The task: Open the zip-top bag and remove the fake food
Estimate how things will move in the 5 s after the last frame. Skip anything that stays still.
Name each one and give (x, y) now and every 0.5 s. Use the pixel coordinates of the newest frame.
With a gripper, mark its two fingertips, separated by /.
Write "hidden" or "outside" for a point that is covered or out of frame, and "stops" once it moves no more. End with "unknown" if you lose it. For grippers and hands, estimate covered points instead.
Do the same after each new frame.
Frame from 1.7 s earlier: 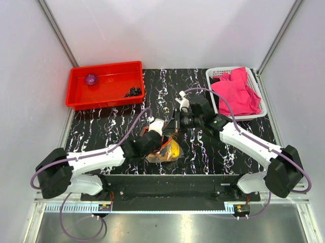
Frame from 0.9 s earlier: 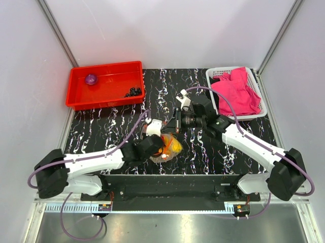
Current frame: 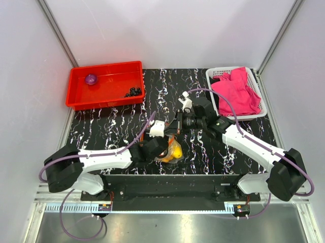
red fake tomato: hidden hidden (159, 144) (159, 143) (144, 123) (126, 100) (124, 89) (129, 90) (130, 92) stops
knobbly orange fake ginger: (166, 157) (165, 154) (163, 154) (161, 154) (160, 152) (161, 150) (162, 150) (161, 150) (161, 150) (162, 152) (163, 155)
robot's left gripper: (153, 140)/(164, 143) (158, 139)/(159, 139) (157, 140)/(160, 141) (156, 140)/(159, 141) (146, 127)/(149, 128) (119, 93)/(123, 92) (121, 84)/(124, 83) (124, 89)/(131, 86) (120, 93)/(133, 89) (145, 129)/(152, 129) (159, 143)/(164, 145)
robot's right gripper: (164, 132)/(164, 132) (164, 131)/(164, 131) (164, 135)/(164, 135) (168, 139)/(168, 139) (172, 138)/(172, 138) (175, 136)/(175, 136) (174, 138)/(174, 138) (173, 140)/(173, 140) (173, 140)/(173, 140) (169, 130)/(169, 130) (168, 129)/(168, 129)

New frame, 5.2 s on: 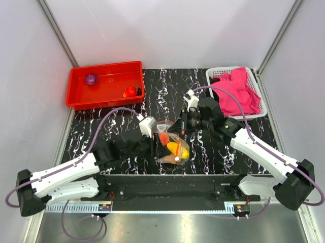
clear zip-top bag with orange zipper: (171, 144) (166, 147) (166, 148) (164, 148) (160, 148) (160, 149) (155, 149) (153, 151) stops
yellow fake mango: (178, 150) (175, 154) (175, 155) (173, 153) (169, 148) (169, 151) (163, 153) (162, 157) (162, 159) stops
knobbly orange fake ginger: (167, 158) (161, 159) (162, 160) (162, 160) (159, 158) (158, 160) (152, 162) (151, 163) (148, 163) (148, 164) (150, 165)
robot's left gripper: (165, 150)/(170, 152) (164, 142)/(170, 142) (164, 149)/(169, 148) (159, 149)/(167, 146) (153, 150)/(162, 149) (158, 149)/(164, 148) (151, 147)/(157, 144) (148, 149)/(158, 146) (151, 148)/(159, 146) (159, 148)/(163, 148) (157, 152)/(161, 152)
robot's right gripper: (168, 130)/(168, 130) (165, 134)/(165, 134) (166, 134)/(166, 134) (159, 133)/(159, 133) (155, 133)/(155, 133) (155, 136)/(155, 136) (147, 134)/(147, 134) (148, 135)/(148, 135) (153, 139)/(153, 139) (156, 139)/(156, 139) (156, 139)/(156, 139)

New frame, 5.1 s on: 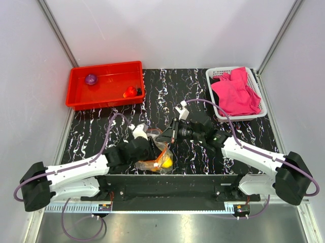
clear zip-top bag with orange zipper: (155, 152) (156, 154) (158, 154) (158, 154) (160, 153) (163, 153) (165, 154) (167, 152) (167, 150) stops
yellow fake mango: (164, 160) (166, 161) (166, 162) (164, 156) (163, 148) (166, 139) (154, 112) (123, 86) (107, 87) (105, 87) (104, 90)
knobbly orange fake ginger: (150, 166) (154, 166) (154, 166) (154, 166) (154, 164) (158, 163) (158, 161) stops
robot's left gripper: (158, 153)/(162, 152) (155, 157)/(166, 154) (159, 156)/(169, 153) (157, 152)/(163, 151) (157, 147)/(163, 148) (163, 144)/(168, 148) (160, 110)/(167, 113) (110, 82)/(117, 79) (102, 88)/(106, 84) (97, 87)/(103, 79) (105, 97)/(112, 89)
robot's right gripper: (156, 139)/(156, 139) (156, 140)/(156, 140) (157, 141)/(157, 141) (161, 142)/(161, 142) (168, 138)/(168, 138) (175, 137)/(175, 137) (177, 143)/(177, 143) (182, 140)/(182, 140) (180, 138)/(180, 138) (177, 138)/(177, 138) (176, 137)/(176, 137)

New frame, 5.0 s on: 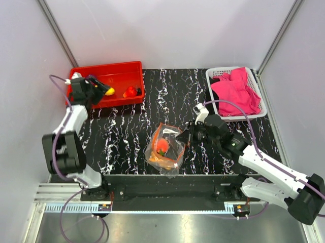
clear zip-top bag with orange zipper: (165, 149) (165, 149) (165, 149) (166, 149) (164, 149) (161, 151) (157, 152) (158, 153) (161, 152) (162, 148) (162, 148)
knobbly orange fake ginger: (160, 161) (162, 159) (162, 158) (163, 157) (163, 158) (161, 161) (158, 163) (159, 163) (161, 161) (164, 157) (166, 157)
robot's left gripper: (103, 96)/(110, 87) (138, 122)/(144, 120) (162, 140)/(167, 140) (167, 144)/(170, 144) (161, 143)/(167, 143) (159, 140)/(164, 141) (149, 143)/(155, 142) (144, 145)/(155, 144) (142, 143)/(158, 141) (147, 139)/(160, 138) (149, 139)/(157, 137)
robot's right gripper: (177, 137)/(177, 137) (172, 135)/(172, 135) (171, 135)/(171, 135) (169, 134)/(169, 134) (167, 135)/(167, 135) (162, 134)/(162, 134) (157, 137)/(157, 137) (161, 141)/(161, 141) (162, 140)/(162, 140) stops

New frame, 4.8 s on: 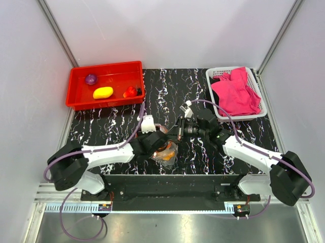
knobbly orange fake ginger: (166, 155) (165, 160) (168, 161) (169, 160) (168, 158) (169, 156) (169, 149) (165, 140) (161, 144) (150, 124) (126, 98)
orange-pink fake peach: hidden (160, 140) (162, 138) (164, 138) hidden hidden hidden hidden (162, 160) (163, 158) (164, 157)
robot's left gripper: (148, 138)/(159, 136) (151, 143)/(158, 142) (155, 150)/(159, 150) (155, 149)/(164, 149) (164, 146)/(166, 146) (161, 144)/(164, 144) (162, 136)/(165, 137) (162, 127)/(165, 129) (156, 127)/(159, 129) (145, 121)/(148, 122) (114, 90)/(117, 89)
robot's right gripper: (161, 138)/(161, 138) (161, 139)/(161, 139) (162, 140)/(162, 140) (163, 142)/(163, 142) (163, 142)/(163, 142) (169, 140)/(169, 140) (171, 139)/(171, 139) (170, 140)/(170, 140) (173, 138)/(173, 138) (173, 139)/(173, 139) (175, 140)/(175, 140)

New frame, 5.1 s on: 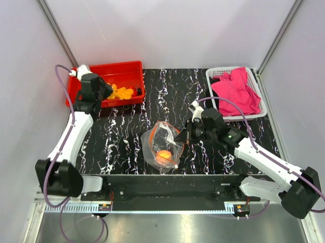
clear zip-top bag with orange zipper: (162, 147) (164, 144) (163, 144) (160, 145) (162, 147) (160, 147) (158, 148) (158, 151) (159, 152) (160, 153) (161, 154)
orange-pink fake peach: (164, 157) (164, 156) (164, 157) (163, 156) (163, 157) (163, 155) (163, 155) (163, 158) (163, 160) (162, 162) (162, 164)
robot's left gripper: (107, 88)/(109, 86) (104, 86)/(107, 83) (104, 94)/(114, 83) (144, 122)/(153, 122) (167, 139)/(175, 140) (159, 139)/(168, 142) (158, 142)/(164, 145) (155, 148)/(166, 153) (159, 149)/(168, 153) (160, 154)/(172, 160) (161, 157)/(171, 161)
robot's right gripper: (175, 139)/(175, 139) (174, 136)/(174, 136) (173, 136)/(173, 136) (169, 137)/(169, 137) (169, 136)/(169, 136) (167, 137)/(167, 137) (161, 139)/(161, 139) (163, 140)/(163, 140) (165, 139)/(165, 139) (167, 140)/(167, 140) (168, 141)/(168, 141)

